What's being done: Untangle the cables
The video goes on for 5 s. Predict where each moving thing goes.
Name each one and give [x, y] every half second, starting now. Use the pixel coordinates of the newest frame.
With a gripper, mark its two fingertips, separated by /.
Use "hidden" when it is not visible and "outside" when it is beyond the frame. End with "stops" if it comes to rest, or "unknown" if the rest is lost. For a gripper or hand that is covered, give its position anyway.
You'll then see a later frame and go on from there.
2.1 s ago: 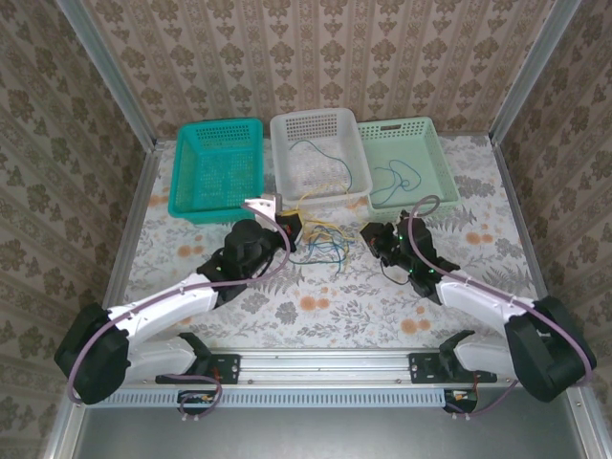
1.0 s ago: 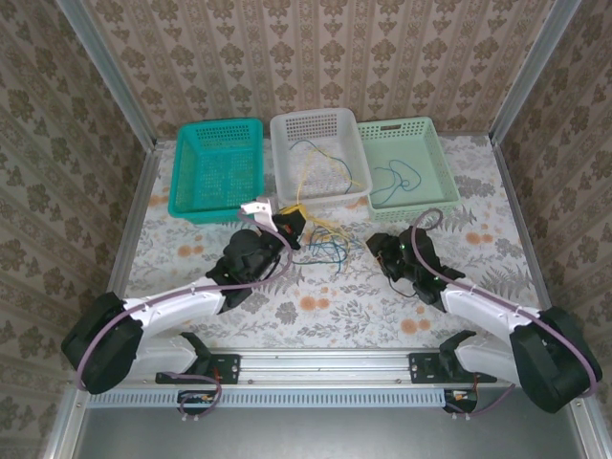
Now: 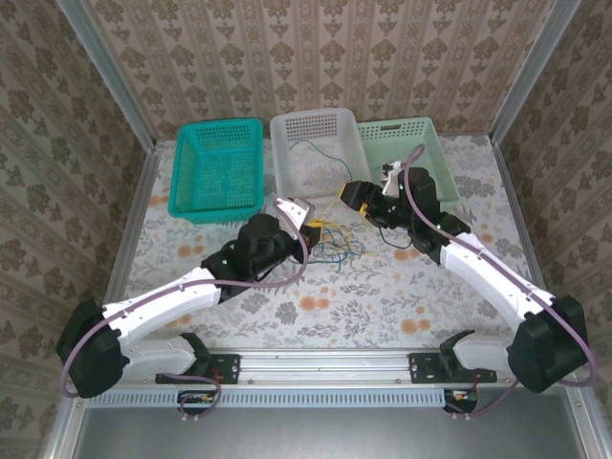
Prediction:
yellow cable: [338, 212] [344, 210] [344, 208] [339, 207] [339, 208] [342, 215] [342, 223] [345, 216] [345, 202] [339, 199] [329, 201]
robot's left gripper: [320, 224]/[320, 224] [331, 232]/[331, 232] [337, 231]/[338, 231] [335, 233]/[335, 233] [329, 235]/[329, 236] [330, 240]/[330, 241] [333, 245]/[333, 245] [329, 246]/[329, 246] [329, 243]/[329, 244] [328, 249]/[328, 249] [311, 230]/[312, 230]
robot's right gripper: [341, 193]/[354, 203] [347, 178]/[354, 192] [323, 176]/[323, 176] [311, 188]/[329, 184] [348, 174]/[360, 192] [352, 177]/[352, 204] [348, 173]/[343, 201] [349, 174]/[349, 174] [329, 172]/[329, 172] [330, 182]/[343, 176] [366, 177]/[399, 178]

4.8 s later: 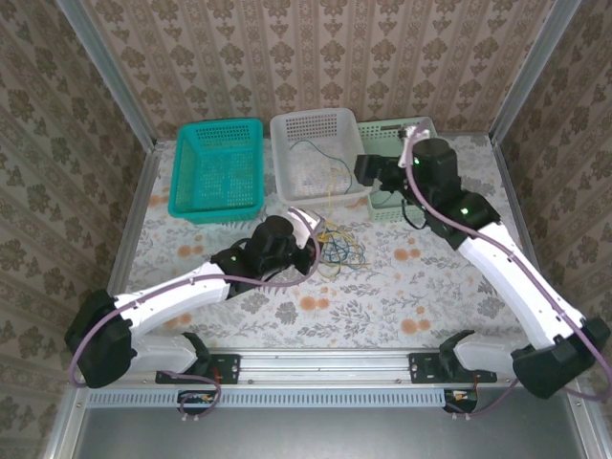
yellow cable: [336, 207] [320, 193] [309, 186] [299, 182] [289, 181] [281, 188] [272, 195] [247, 186] [226, 170] [221, 158] [223, 165]
yellow cable: [334, 240] [323, 236] [319, 234] stops
green cable: [331, 254] [321, 254] [318, 254] stops
robot's left gripper: [321, 241]/[321, 242] [309, 224]/[309, 224] [303, 216]/[303, 216] [293, 210]/[293, 210] [279, 204]/[279, 204] [267, 211]/[267, 211] [263, 222]/[263, 222] [237, 194]/[237, 194] [212, 175]/[212, 175] [206, 158]/[206, 158] [206, 173]/[211, 174]
robot's right gripper: [359, 160]/[395, 161] [345, 218]/[372, 217] [326, 243]/[350, 241] [327, 252]/[349, 248] [348, 264]/[359, 263] [348, 268]/[358, 268] [338, 268]/[358, 263] [344, 271]/[367, 267] [346, 264]/[370, 260] [349, 264]/[373, 261] [356, 260]/[381, 258]

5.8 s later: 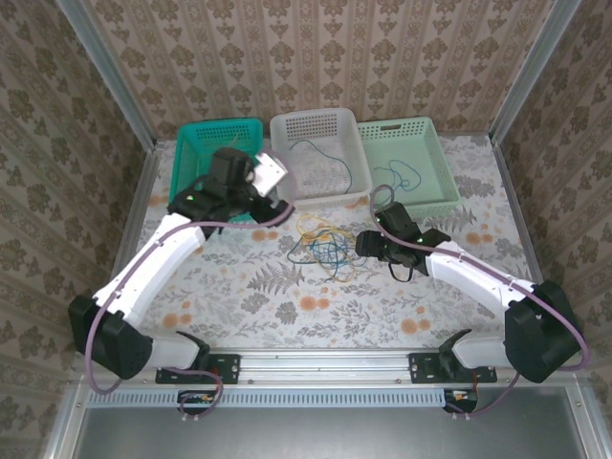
yellow cable: [318, 229] [319, 230] [321, 230] [323, 231] [323, 231] [324, 231] [323, 230] [323, 229] [321, 225] [311, 212] [299, 198]
robot's left gripper: [263, 181]/[288, 204] [310, 232]/[322, 247] [318, 233]/[328, 244] [321, 229]/[329, 237] [322, 228]/[330, 237] [326, 234]/[329, 236] [331, 221]/[333, 223] [329, 224]/[331, 225] [322, 233]/[323, 235] [312, 205]/[313, 206] [294, 187]/[294, 187]
robot's right gripper: [362, 245]/[385, 248] [365, 241]/[387, 246] [370, 242]/[393, 248] [372, 242]/[394, 248] [373, 241]/[395, 248] [375, 242]/[397, 249] [373, 242]/[394, 248] [366, 244]/[386, 250] [356, 242]/[376, 246] [353, 243]/[372, 247] [347, 250]/[366, 254]

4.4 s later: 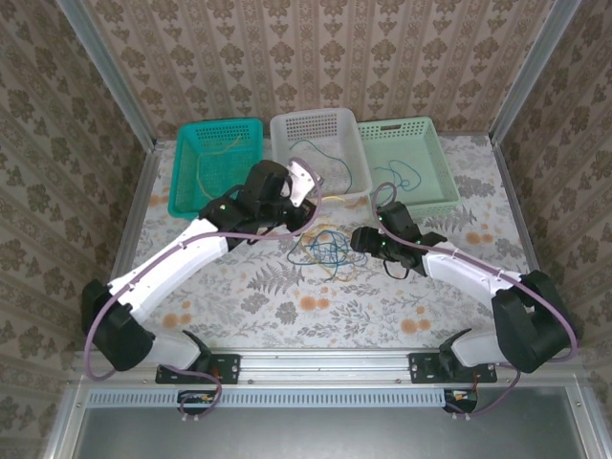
yellow cable: [314, 215] [302, 201] [288, 186] [284, 182] [288, 183] [290, 182] [232, 173] [222, 185] [210, 155] [211, 142] [214, 144]
robot's left gripper: [314, 207]/[315, 208] [298, 193]/[298, 193] [278, 174]/[278, 174] [273, 163]/[274, 163] [281, 166]/[282, 167] [280, 163]/[280, 163] [199, 136]/[199, 136] [197, 139]/[197, 139] [191, 120]/[191, 120] [196, 98]/[197, 98] [203, 119]/[203, 119]
robot's right gripper: [355, 240]/[374, 245] [347, 250]/[366, 254] [347, 241]/[365, 245] [324, 222]/[341, 229] [296, 214]/[309, 225] [295, 219]/[295, 219] [307, 252]/[307, 251] [292, 268]/[293, 267] [295, 241]/[321, 218] [338, 226]/[367, 217] [345, 226]/[375, 219]

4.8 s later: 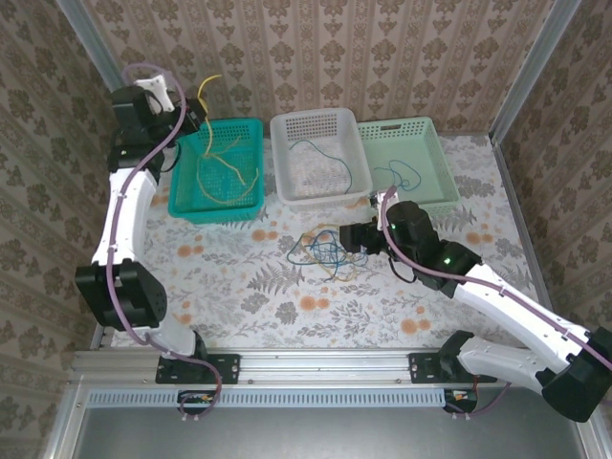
yellow cable: [214, 137] [214, 160] [223, 182] stops
robot's left gripper: [202, 105]/[202, 105] [205, 127]/[205, 126] [199, 154]/[219, 140] [226, 172]/[259, 170] [251, 216]/[279, 219] [276, 222]/[296, 224] [276, 223]/[296, 224] stops
robot's right gripper: [344, 227]/[374, 220] [346, 225]/[376, 219] [349, 233]/[377, 229] [354, 230]/[374, 227] [357, 241]/[376, 241] [350, 226]/[366, 224] [349, 233]/[364, 226] [346, 234]/[358, 228] [346, 232]/[353, 227] [343, 232]/[347, 230] [348, 232]/[348, 232]

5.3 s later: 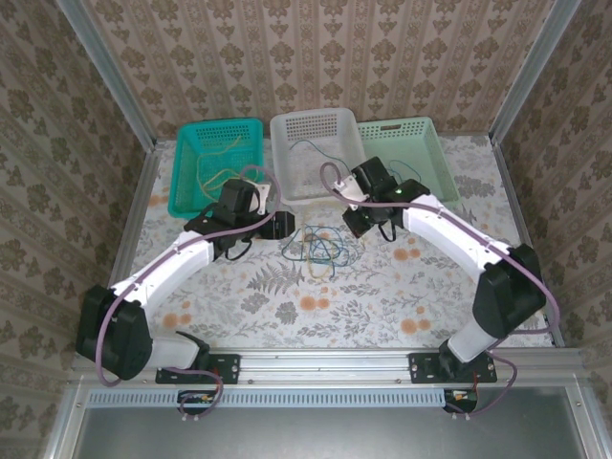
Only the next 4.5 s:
yellow cable: [324, 236] [331, 224] [338, 246] [338, 246] [341, 231] [344, 216] [344, 202] [344, 195] stops
robot's left gripper: [272, 222]/[292, 222] [286, 221]/[305, 224] [305, 219]/[322, 222] [297, 221]/[315, 225] [294, 224]/[313, 228] [292, 225]/[311, 229] [297, 225]/[315, 230] [303, 227]/[320, 231] [315, 231]/[322, 232] [316, 227]/[316, 227]
robot's right gripper: [350, 221]/[350, 221] [356, 208]/[356, 208] [357, 215]/[364, 211] [358, 249]/[375, 245] [356, 253]/[367, 252] [363, 232]/[363, 232] [369, 210]/[369, 210] [370, 206]/[370, 206] [373, 204]/[373, 204] [380, 205]/[380, 205]

